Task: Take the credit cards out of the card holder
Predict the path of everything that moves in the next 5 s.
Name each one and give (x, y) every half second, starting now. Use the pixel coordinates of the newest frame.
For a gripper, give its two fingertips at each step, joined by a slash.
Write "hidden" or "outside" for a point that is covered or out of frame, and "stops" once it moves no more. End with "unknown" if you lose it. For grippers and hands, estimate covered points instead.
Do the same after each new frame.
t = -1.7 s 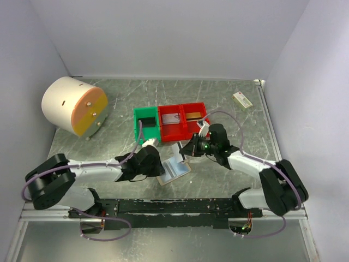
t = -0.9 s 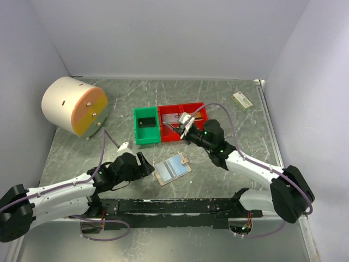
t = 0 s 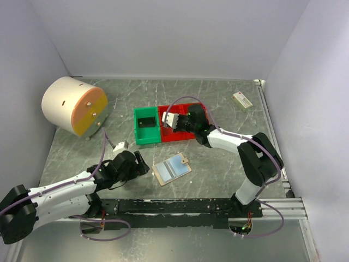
robot's left gripper: (133, 173)/(148, 167) (132, 172)/(147, 166) (132, 172)/(147, 166) (132, 172)/(147, 167) (132, 172)/(148, 167) (133, 173)/(148, 168) (133, 173)/(149, 168) (135, 171)/(150, 166) (137, 161)/(152, 154) (133, 164)/(144, 154) (131, 167)/(144, 158)
robot's right gripper: (172, 120)/(172, 119) (172, 117)/(172, 117) (171, 115)/(171, 114) (171, 116)/(171, 113) (171, 119)/(171, 114) (172, 121)/(171, 114) (171, 122)/(171, 114) (172, 114)/(176, 105) (175, 111)/(189, 111) (173, 149)/(184, 147) (167, 162)/(176, 158)

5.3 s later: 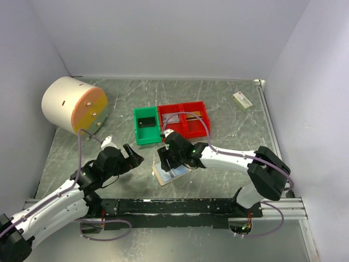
robot's left gripper: (129, 164)/(143, 158) (125, 154)/(140, 149) (117, 150)/(133, 144) (122, 157)/(138, 152) (133, 162)/(147, 159) (137, 162)/(151, 159) (135, 165)/(148, 160) (131, 166)/(145, 161) (129, 166)/(143, 160) (126, 166)/(140, 159) (125, 167)/(139, 160)
robot's right gripper: (162, 167)/(171, 162) (158, 168)/(168, 162) (159, 169)/(167, 164) (159, 167)/(161, 165) (162, 165)/(162, 165) (165, 164)/(165, 164) (163, 164)/(169, 161) (162, 164)/(172, 159) (160, 166)/(171, 160) (157, 169)/(168, 162) (155, 168)/(167, 162)

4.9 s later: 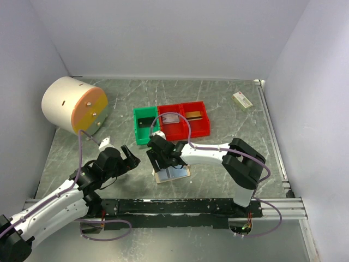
tan card holder with clear sleeves: (171, 170) (171, 170) (171, 170) (171, 170) (171, 170) (171, 170) (172, 170) (171, 169) (164, 167) (154, 166) (154, 166)
robot's left gripper: (125, 167)/(139, 160) (125, 167)/(139, 160) (126, 167)/(140, 161) (137, 165)/(150, 162) (153, 171)/(163, 171) (160, 168)/(168, 169) (165, 169)/(171, 169) (163, 169)/(163, 169) (158, 168)/(158, 168) (149, 166)/(151, 166) (153, 164)/(160, 164)
robot's right gripper: (155, 168)/(167, 162) (155, 167)/(167, 163) (156, 166)/(167, 163) (159, 164)/(167, 163) (159, 163)/(166, 163) (159, 163)/(166, 163) (159, 163)/(167, 162) (159, 162)/(168, 161) (164, 150)/(175, 150) (166, 150)/(177, 151) (167, 158)/(178, 159)

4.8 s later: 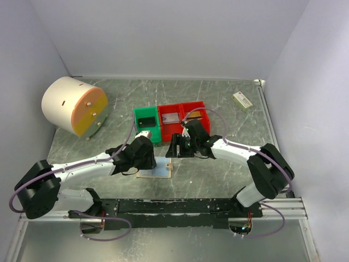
robot's left gripper: (150, 165)/(156, 165) (159, 166)/(168, 167) (147, 164)/(157, 163) (147, 170)/(156, 169) (148, 169)/(157, 168) (147, 168)/(157, 166) (141, 166)/(151, 164) (148, 164)/(156, 162) (152, 167)/(158, 165) (155, 167)/(155, 167) (153, 167)/(153, 167)
robot's right gripper: (166, 156)/(177, 156) (169, 157)/(180, 158) (168, 160)/(177, 159) (169, 166)/(178, 165) (174, 163)/(180, 162) (172, 158)/(180, 156) (158, 163)/(161, 162) (163, 166)/(166, 166) stops

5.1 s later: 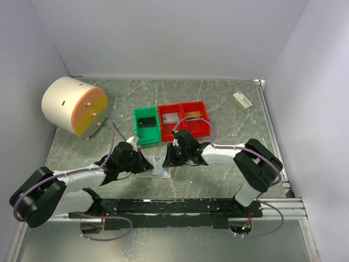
silver printed card: (158, 166) (158, 166) (158, 166) (157, 166) (156, 166) (153, 165) (147, 163) (142, 161) (142, 158) (147, 156) (152, 153)
robot's left gripper: (153, 167)/(153, 167) (153, 167)/(153, 167) (155, 168)/(156, 168) (155, 167)/(155, 167) (154, 166)/(157, 165) (156, 166)/(156, 166) (149, 161)/(149, 161) (138, 161)/(138, 161) (139, 159)/(139, 159) (147, 160)/(147, 160) (152, 157)/(152, 157)
robot's right gripper: (163, 166)/(166, 166) (162, 167)/(165, 167) (162, 167)/(164, 167) (162, 167)/(164, 167) (162, 166)/(164, 167) (162, 166)/(165, 167) (164, 164)/(167, 164) (153, 159)/(156, 159) (153, 163)/(158, 162) (165, 144)/(171, 145) (161, 149)/(162, 148)

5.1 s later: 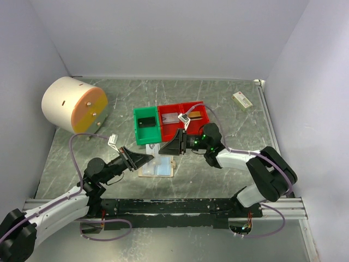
silver printed card: (153, 152) (153, 152) (153, 151) (153, 150) (153, 150) (166, 132) hidden hidden hidden hidden hidden
robot's left gripper: (152, 156)/(152, 156) (152, 155)/(152, 155) (152, 155)/(152, 155) (151, 156)/(151, 156) (152, 156)/(152, 156) (144, 157)/(151, 154) (139, 162)/(149, 158) (135, 162)/(147, 158) stops
robot's right gripper: (159, 151)/(159, 150) (156, 152)/(156, 152) (154, 152)/(154, 152) (154, 151)/(154, 151) (153, 150)/(153, 150) (162, 129)/(163, 128) (170, 126)/(171, 126) (170, 118)/(170, 117) stops

